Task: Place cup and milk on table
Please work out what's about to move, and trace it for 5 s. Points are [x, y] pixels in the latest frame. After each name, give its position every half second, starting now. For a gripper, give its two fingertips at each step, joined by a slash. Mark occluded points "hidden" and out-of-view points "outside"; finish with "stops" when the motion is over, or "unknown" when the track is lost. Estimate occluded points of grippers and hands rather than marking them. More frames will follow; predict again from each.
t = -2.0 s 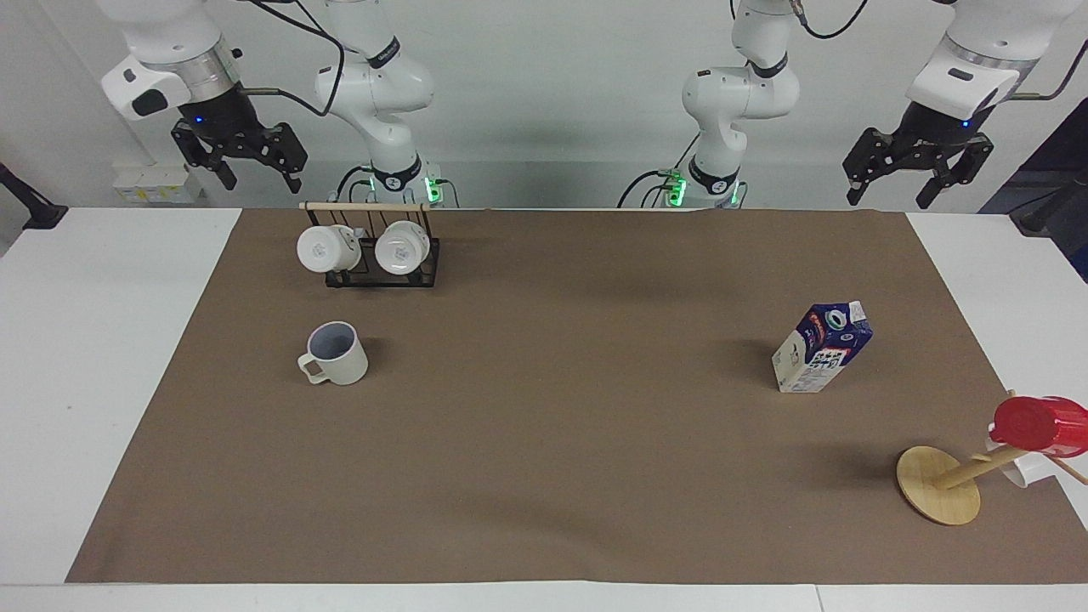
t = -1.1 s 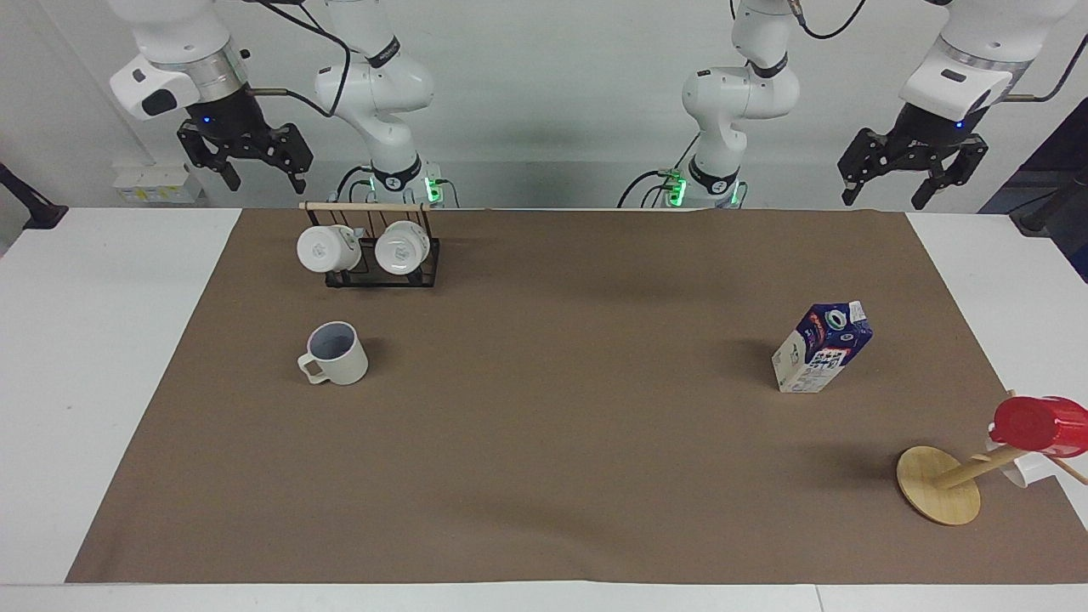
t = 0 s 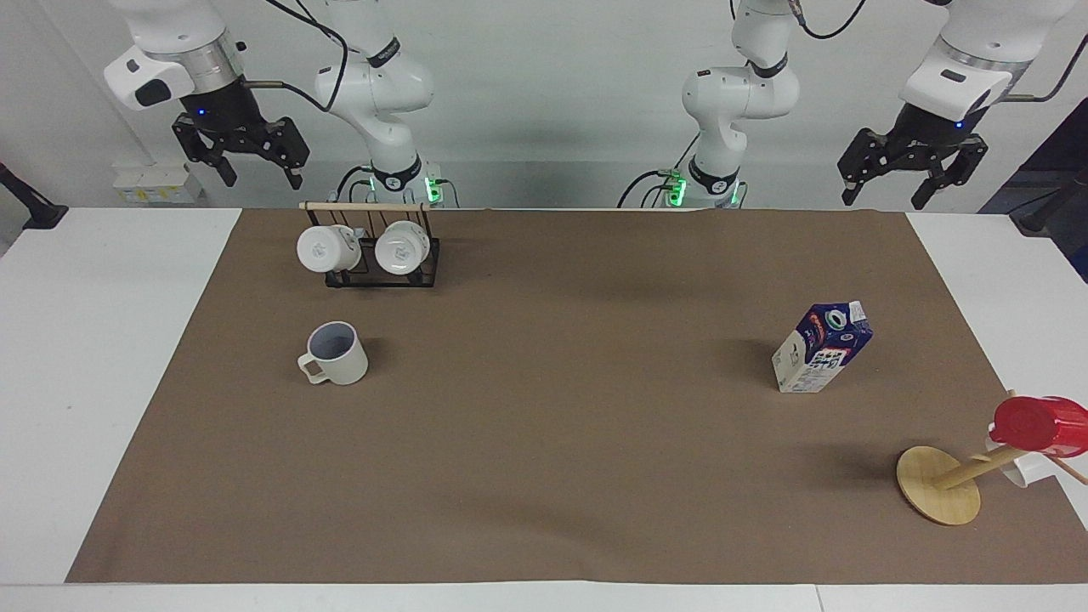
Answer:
white mug with dark inside: [335, 354] [335, 354] [335, 354] [335, 354] [335, 354] [335, 354] [335, 354] [334, 354] [333, 348] [357, 331] [413, 316]
robot's right gripper: [231, 183]/[293, 186] [239, 207]/[298, 212] [277, 256]/[332, 262] [300, 309]/[350, 316] [317, 326]/[365, 332] [331, 338]/[379, 344] [332, 344]/[379, 351] [348, 350]/[363, 352] [355, 352]/[357, 353] [379, 329]/[382, 329] [437, 311]/[439, 311]

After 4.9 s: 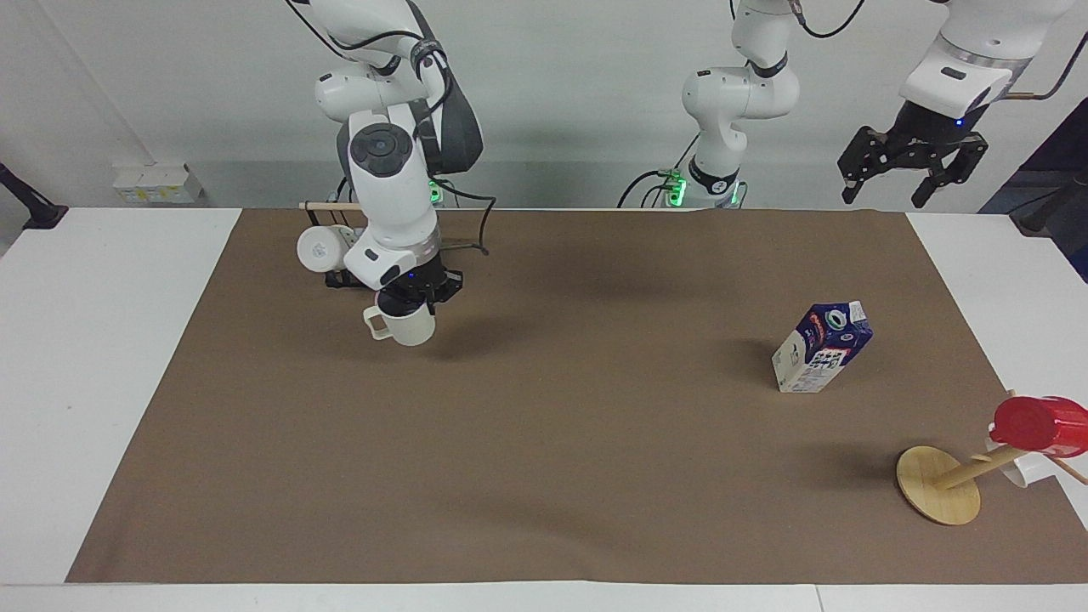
white mug with dark inside: [403, 316] [473, 313] [520, 315] [539, 322] stops
robot's right gripper: [427, 313]/[429, 312] [494, 307]/[497, 306] [545, 311]/[546, 311] [559, 320]/[561, 320] [561, 323]/[562, 323] [560, 325]/[562, 324] [549, 325]/[571, 322] [542, 311]/[588, 305] [508, 287]/[558, 283] [436, 277]/[491, 276] [352, 240]/[408, 242]

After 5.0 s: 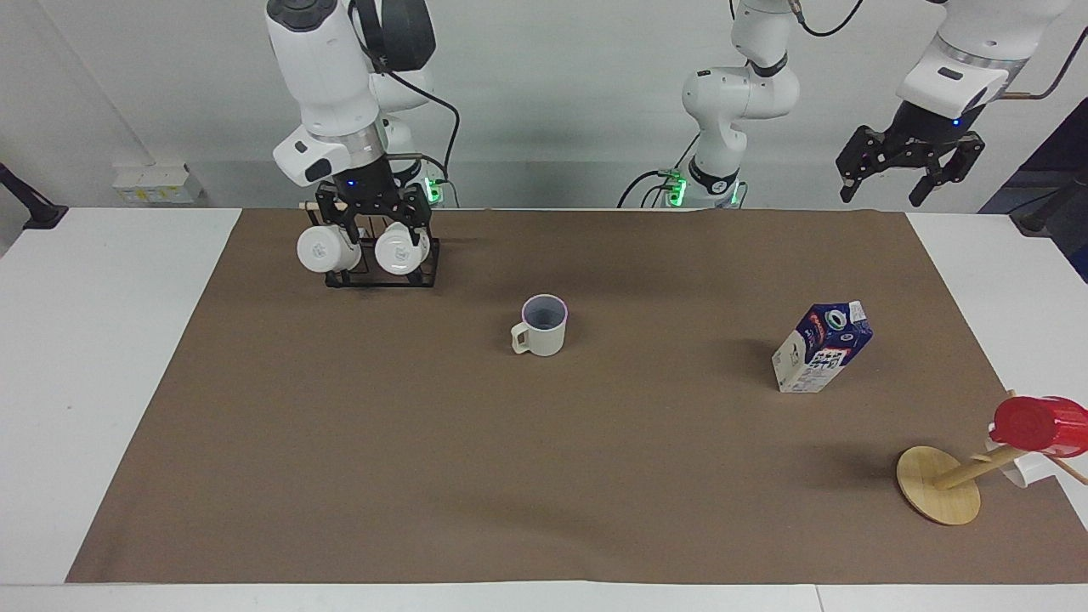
blue and white milk carton: [821, 347] [821, 347] [821, 347] [821, 347] [821, 347] [821, 347] [812, 346] [756, 339] [648, 322] [612, 317] [605, 319]
robot's left gripper: [849, 198]/[914, 201] [849, 198]/[914, 201] [846, 207]/[910, 210] [833, 289]/[893, 291] [832, 324]/[888, 326] [809, 334]/[861, 337] [818, 337]/[848, 338] [746, 326]/[771, 327] [629, 303]/[652, 303] [600, 304]/[623, 305] [591, 300]/[642, 301]
robot's right gripper: [352, 240]/[408, 242] [289, 234]/[346, 237] [244, 215]/[301, 218] [250, 195]/[311, 197] stops

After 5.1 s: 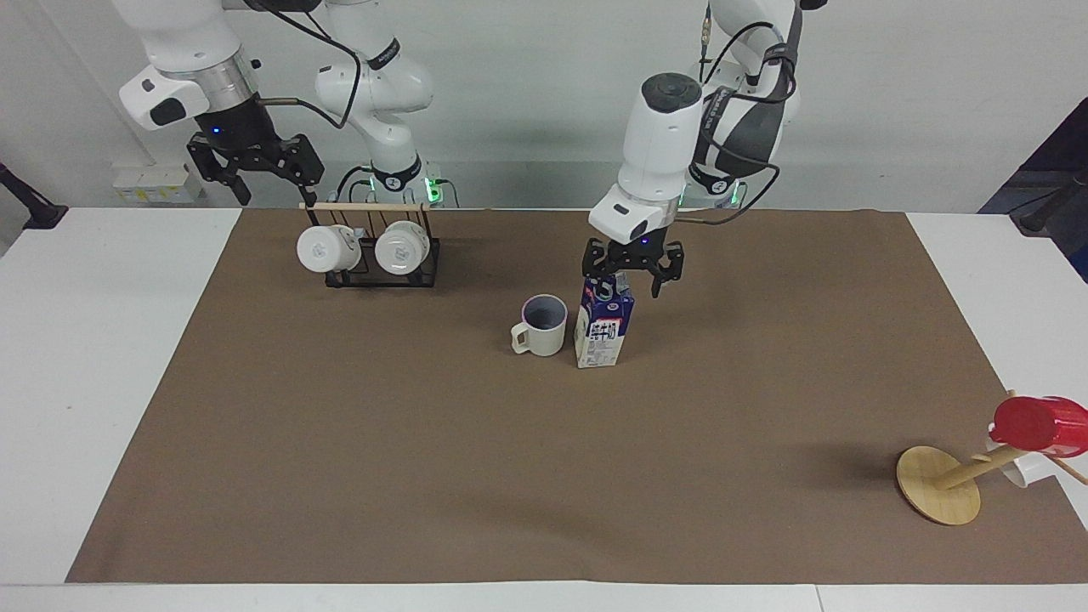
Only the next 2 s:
robot's left gripper: [599, 294]/[652, 296] [718, 254]/[777, 256] [817, 211]/[881, 213] [833, 210]/[899, 211] [832, 207]/[898, 208]

